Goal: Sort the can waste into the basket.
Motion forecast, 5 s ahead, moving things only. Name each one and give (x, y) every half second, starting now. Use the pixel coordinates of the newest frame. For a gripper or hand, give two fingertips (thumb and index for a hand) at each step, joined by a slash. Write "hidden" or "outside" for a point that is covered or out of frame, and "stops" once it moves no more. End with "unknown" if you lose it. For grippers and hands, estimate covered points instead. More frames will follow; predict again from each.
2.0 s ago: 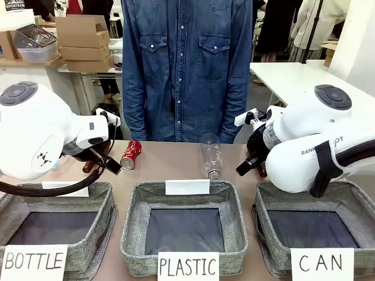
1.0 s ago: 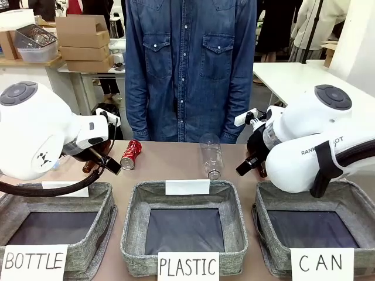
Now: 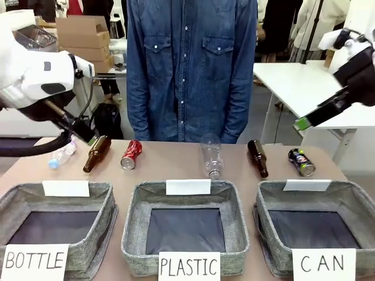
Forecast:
brown glass bottle: (97, 153) (97, 153) (97, 153) (97, 153) (97, 153) (115, 135) (159, 90) (176, 49) (143, 88) (75, 185) (61, 220)
hand on the left: outside outside outside outside (141, 139)/(133, 145) (124, 131)/(111, 137) (160, 80)/(159, 90) (166, 49)/(177, 48) (139, 79)/(141, 91) (90, 168)/(83, 186) (74, 198)/(74, 219)
robot's left gripper: (89, 142)/(63, 125) (81, 117)/(69, 119) outside (38, 119)/(40, 150) (5, 103)/(12, 137) (11, 104)/(17, 138) (10, 104)/(16, 138) (10, 105)/(17, 138) (10, 105)/(17, 138) outside/(1, 131) outside
robot's right gripper: (320, 110)/(299, 123) (330, 125)/(317, 120) outside outside (369, 132)/(363, 105) (368, 132)/(342, 129) (373, 129)/(345, 133) (327, 135)/(306, 141) (312, 147)/(294, 149) (308, 161)/(291, 163) (304, 163)/(292, 165)

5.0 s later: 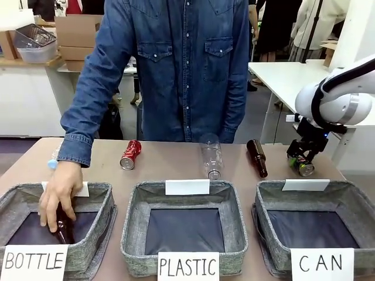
brown glass bottle: (61, 220) (54, 220) (40, 227) (39, 227) (45, 225) stops
brown glass bottle: (257, 158) (257, 158) (257, 158) (257, 158) (257, 158) (257, 158) (257, 158) (257, 158) (243, 130) (219, 84) (200, 46)
black drink can: (301, 162) (301, 163) (302, 163) (309, 150) (347, 137) (356, 167) (362, 176) (341, 211) (329, 227) (327, 225) (326, 223)
hand on the left: (74, 198)/(74, 219) (108, 148)/(90, 153) (152, 140)/(146, 142) outside outside outside outside outside outside outside (166, 129)/(161, 135)
hand on the right: outside outside outside outside outside outside (219, 121)/(216, 126) (238, 145)/(249, 146) (237, 130)/(249, 131) (221, 85)/(222, 89) (207, 50)/(201, 56)
robot's left gripper: outside outside outside outside (17, 108)/(30, 147) (33, 112)/(42, 150) (28, 110)/(39, 148) stops
robot's right gripper: (304, 163)/(292, 165) (300, 166)/(294, 167) (302, 166)/(294, 167) (309, 153)/(301, 154) (346, 139)/(343, 140) (350, 176)/(359, 182) (348, 171)/(366, 184) (347, 168)/(367, 183) (344, 164)/(364, 177) (346, 125)/(362, 104) (328, 114)/(330, 86)

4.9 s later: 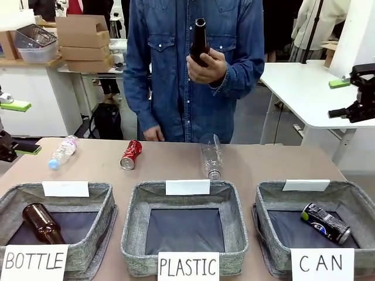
brown glass bottle: (200, 46) (199, 44) (198, 42) (117, 126) (70, 194) (71, 220) stops
small plastic bottle with blue cap: (63, 152) (63, 152) (63, 152) (63, 152) (63, 152) (63, 152) (63, 152) (63, 152) (63, 152) (63, 152) (71, 145)
hand on the left: (163, 139)/(157, 143) (177, 89)/(178, 100) (191, 39)/(199, 56) (123, 125)/(109, 136) (82, 190)/(60, 201) (104, 174)/(91, 184) outside outside outside (133, 141)/(126, 144) (83, 136)/(72, 141)
hand on the right: (207, 50)/(201, 56) (207, 50)/(202, 56) (206, 50)/(204, 57) (219, 107)/(220, 112) (225, 142)/(228, 145) outside outside outside outside outside outside
robot's left gripper: (28, 110)/(39, 149) (28, 110)/(39, 149) (27, 111)/(37, 149) outside outside outside outside outside (71, 137)/(60, 159) (103, 147)/(87, 160) (95, 147)/(83, 160)
robot's right gripper: (330, 114)/(331, 85) (333, 113)/(338, 84) stops

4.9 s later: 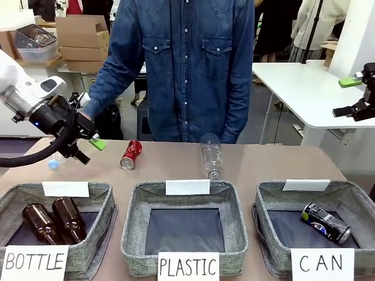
small plastic bottle with blue cap: (63, 152) (107, 117) (151, 82) (171, 83) (177, 124) (161, 223) (159, 225) stops
hand on the left: (76, 143)/(63, 146) (112, 107)/(106, 118) (148, 70)/(148, 89) (161, 75)/(167, 94) (168, 114)/(174, 130) (172, 202)/(169, 213) (173, 172)/(168, 180) (164, 142)/(157, 147) outside outside outside
robot's left gripper: (102, 149)/(88, 162) outside (39, 137)/(22, 157) (60, 130)/(44, 149) (0, 99)/outside (61, 121)/(50, 143) (35, 110)/(27, 134) (99, 133)/(84, 150) (130, 148)/(111, 156) (137, 161)/(118, 162) (132, 162)/(127, 162)

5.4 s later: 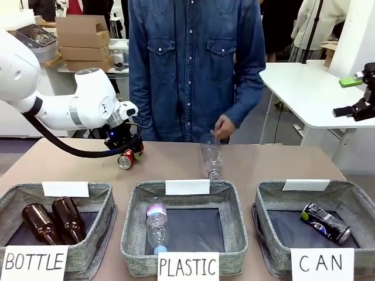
crushed red can: (130, 154) (128, 150) (96, 132) (81, 129) (78, 129) (74, 123) (73, 120) (86, 126) (146, 132) (265, 142) (311, 152)
large clear plastic bottle: (212, 156) (210, 156) (198, 117) (197, 81) (190, 141) (189, 206) (194, 223) stops
hand on the right: (215, 130)/(213, 136) (196, 146)/(209, 155) (204, 99)/(198, 122) (214, 68)/(204, 88) (197, 119)/(195, 134) (180, 188)/(190, 203) (185, 182)/(195, 196) (208, 135)/(210, 144) (221, 142)/(225, 146) (221, 142)/(225, 146) outside
robot's left gripper: (133, 160)/(131, 160) (134, 160)/(131, 160) (109, 148)/(108, 148) (102, 145)/(101, 145) (102, 145)/(101, 145) (90, 144)/(90, 144) (94, 140)/(94, 140) (83, 138)/(83, 138) (169, 160)/(169, 160) (290, 160)/(290, 159) (331, 171)/(331, 171)
robot's right gripper: (334, 113)/(340, 84) (334, 113)/(340, 84) (334, 113)/(340, 84) (334, 113)/(340, 84) (334, 113)/(340, 84) (334, 113)/(340, 84) (334, 113)/(340, 84) (334, 113)/(340, 84) (334, 113)/(340, 84) outside outside

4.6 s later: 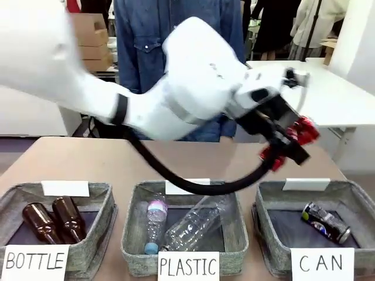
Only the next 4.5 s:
crushed red can: (289, 144) (317, 155) (330, 164) (319, 187) (307, 210) (298, 228) stops
robot's left gripper: (303, 162)/(303, 162) (330, 169)/(329, 169) (347, 182)/(337, 174) (348, 180)/(334, 170) (351, 180)/(326, 162) (287, 166)/(270, 150) (178, 114)/(160, 111) (103, 101)/(87, 120) (66, 69)/(68, 105) (80, 77)/(76, 109)
robot's right gripper: outside outside outside outside outside outside (322, 107)/(317, 89) (282, 103)/(280, 76) (292, 102)/(296, 65) (282, 108)/(283, 72)

